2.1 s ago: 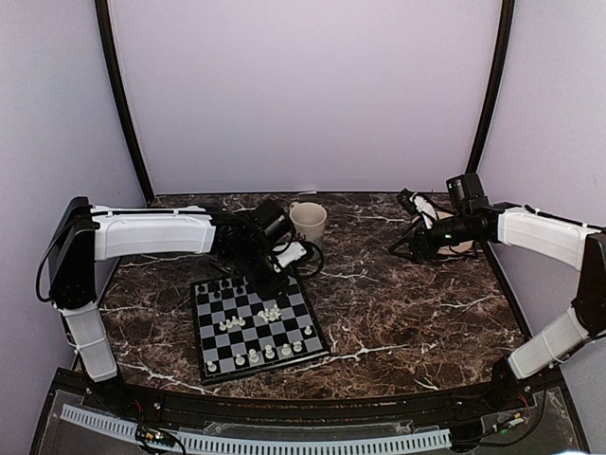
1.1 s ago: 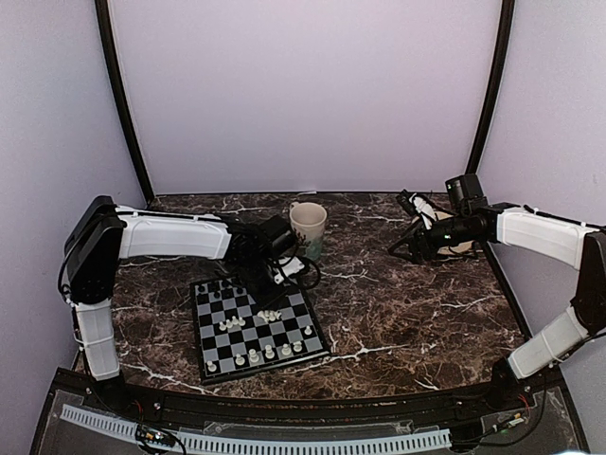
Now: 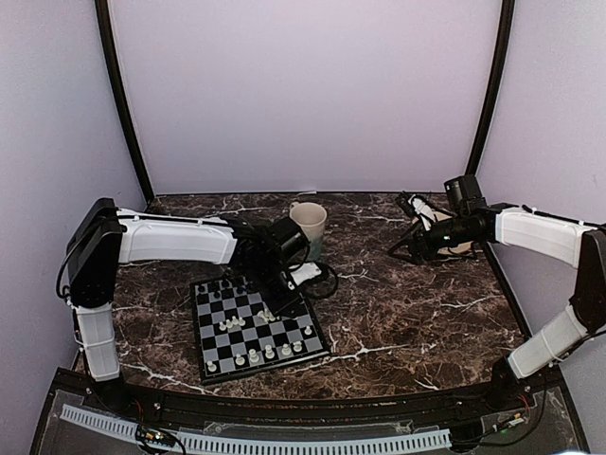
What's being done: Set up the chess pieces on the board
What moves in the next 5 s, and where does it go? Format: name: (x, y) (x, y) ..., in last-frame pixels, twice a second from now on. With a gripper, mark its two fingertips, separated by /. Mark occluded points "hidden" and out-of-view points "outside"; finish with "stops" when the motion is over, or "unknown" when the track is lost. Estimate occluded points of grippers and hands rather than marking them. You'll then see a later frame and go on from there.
white pawn: (288, 318) (293, 327) (294, 332) stops
robot's left gripper: (294, 314)/(295, 316) (296, 328)/(297, 330) (295, 329)/(296, 331) (294, 332)/(296, 335) (293, 329)/(296, 337) (273, 266)/(279, 275) (217, 232)/(228, 237) (206, 221)/(218, 226) stops
robot's right gripper: (390, 253)/(401, 238) (390, 253)/(401, 239) (389, 253)/(401, 239) (389, 254)/(401, 240) (389, 254)/(401, 240) (377, 240)/(387, 227) (311, 275)/(320, 262) (277, 312)/(285, 295) (275, 318)/(282, 303) (279, 316)/(284, 306) (280, 315)/(282, 310)

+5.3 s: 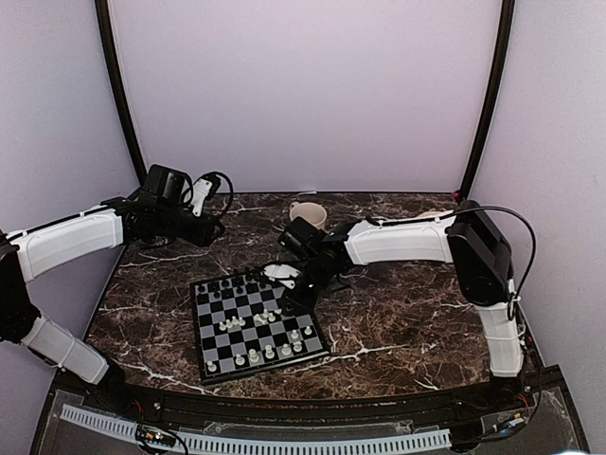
white knight: (279, 312) (289, 277) (288, 281) (289, 283) (289, 284) (289, 286) (289, 286) (276, 285) (241, 326) (226, 349) (224, 356)
white rook: (260, 318) (257, 323) (257, 327) (257, 332) (258, 336) (260, 340) (265, 344) stops
robot's left gripper: (213, 226)/(224, 230) (257, 260)/(264, 266) (282, 279)/(286, 294) (283, 273)/(286, 288) (284, 274)/(286, 286) (286, 285)/(287, 294) (286, 288)/(287, 292) (273, 284)/(274, 286) (233, 330)/(235, 332) (216, 351)/(218, 353) (224, 354)/(226, 356)
robot's right gripper: (285, 312)/(287, 308) (295, 278)/(297, 276) (293, 283)/(293, 281) (294, 287)/(294, 286) (294, 290)/(293, 289) (293, 290)/(293, 290) (294, 292)/(293, 290) (322, 272)/(321, 263) (343, 277)/(347, 264) stops

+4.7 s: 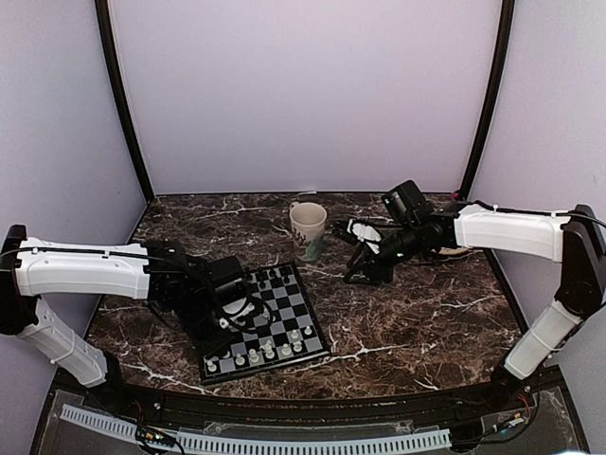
robot's left gripper: (221, 351)/(223, 353) (222, 358)/(223, 360) (223, 362)/(225, 364) (223, 362)/(226, 365) (224, 350)/(231, 357) (256, 322)/(265, 330) (255, 327)/(264, 335) (255, 334)/(265, 343) (256, 338)/(265, 347) (252, 342)/(259, 349) (254, 342)/(259, 347)

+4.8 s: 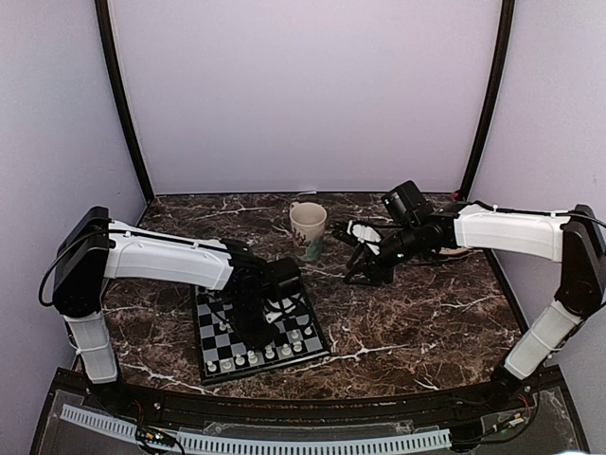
white rook: (267, 344) (268, 335) (278, 301) (290, 293) (294, 296) (294, 297) (296, 296) (307, 302) (313, 318) (312, 336) (312, 342)
robot's left gripper: (254, 342)/(259, 348) (257, 329)/(261, 334) (271, 307)/(275, 312) (285, 298)/(290, 302) (287, 300)/(292, 304) (287, 299)/(292, 303) (269, 288)/(295, 307) (248, 242)/(281, 264) (211, 186)/(244, 194) (217, 199)/(242, 206) (218, 198)/(242, 206)
robot's right gripper: (345, 281)/(348, 268) (344, 273)/(348, 260) (316, 258)/(319, 253) (299, 280)/(303, 281) (292, 291)/(294, 291) (291, 293)/(293, 293) (295, 293)/(296, 292) (315, 283)/(316, 281) (312, 326)/(312, 322) (312, 337)/(312, 333) (312, 345)/(312, 342)

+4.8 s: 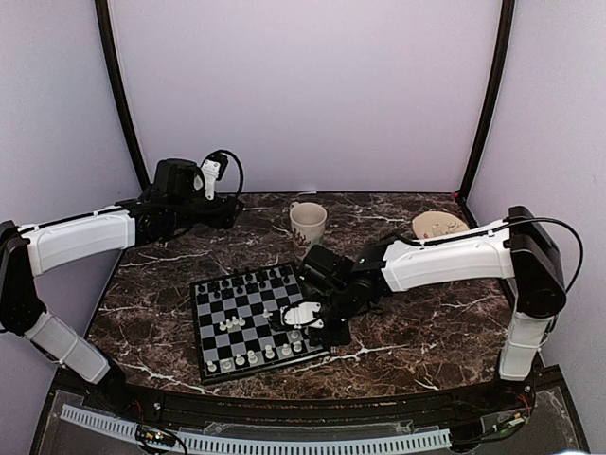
robot's left gripper: (218, 198)/(242, 205) (219, 199)/(243, 206) (221, 199)/(244, 206) (219, 199)/(249, 208) (222, 203)/(254, 209) (229, 216)/(249, 223) (268, 272)/(277, 284) (261, 297)/(269, 305) (262, 303)/(269, 310) (260, 305)/(268, 314) (262, 308)/(267, 313)
robot's right gripper: (312, 344)/(312, 340) (311, 345)/(311, 340) (311, 347)/(310, 338) (312, 344)/(311, 333) (334, 307)/(337, 278) (363, 293)/(376, 256) (369, 279)/(385, 245) (371, 274)/(390, 242) (370, 277)/(384, 249) (370, 280)/(384, 253) (370, 280)/(383, 254)

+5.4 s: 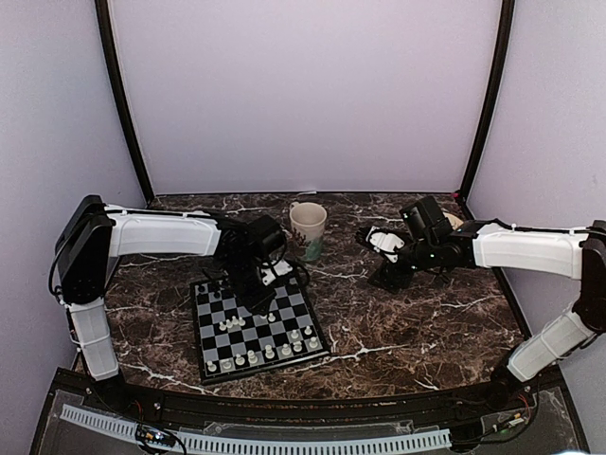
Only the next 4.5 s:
white pawn: (264, 314) (270, 322) (277, 331) (279, 337) stops
white pawn: (272, 317) hidden hidden hidden hidden (272, 317) (272, 317) (272, 317) (266, 319) (264, 332)
robot's left gripper: (262, 310)/(265, 314) (261, 314)/(262, 316) (277, 333)/(278, 335) (280, 335)/(280, 337) (279, 334)/(281, 338) (283, 318)/(287, 327) (269, 295)/(277, 305) (269, 308)/(276, 317) (267, 315)/(269, 317) (265, 334)/(266, 336)

